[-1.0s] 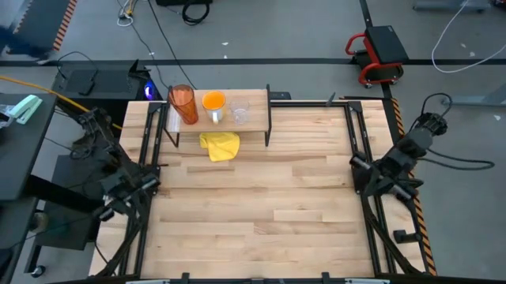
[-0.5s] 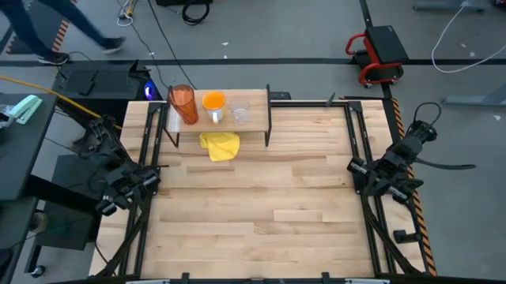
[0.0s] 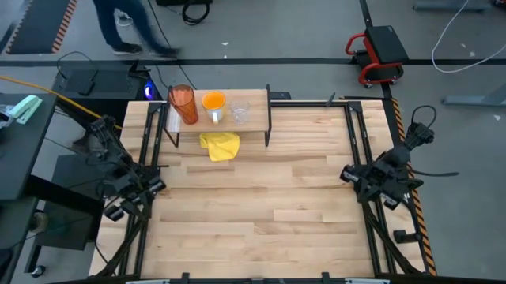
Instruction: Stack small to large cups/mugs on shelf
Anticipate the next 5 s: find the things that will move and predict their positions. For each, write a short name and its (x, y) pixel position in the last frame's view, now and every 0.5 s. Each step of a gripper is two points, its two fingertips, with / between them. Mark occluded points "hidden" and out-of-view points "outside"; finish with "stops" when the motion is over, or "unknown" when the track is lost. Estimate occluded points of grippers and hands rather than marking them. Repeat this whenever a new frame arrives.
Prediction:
robot's left gripper: (149, 219)/(144, 222) (154, 216)/(150, 220) (173, 200)/(170, 205) (185, 185)/(183, 190) (191, 183)/(190, 187) stops
robot's right gripper: (359, 202)/(358, 202) (359, 199)/(359, 199) (341, 184)/(341, 183) (331, 166)/(331, 165) (322, 170)/(322, 169) stops

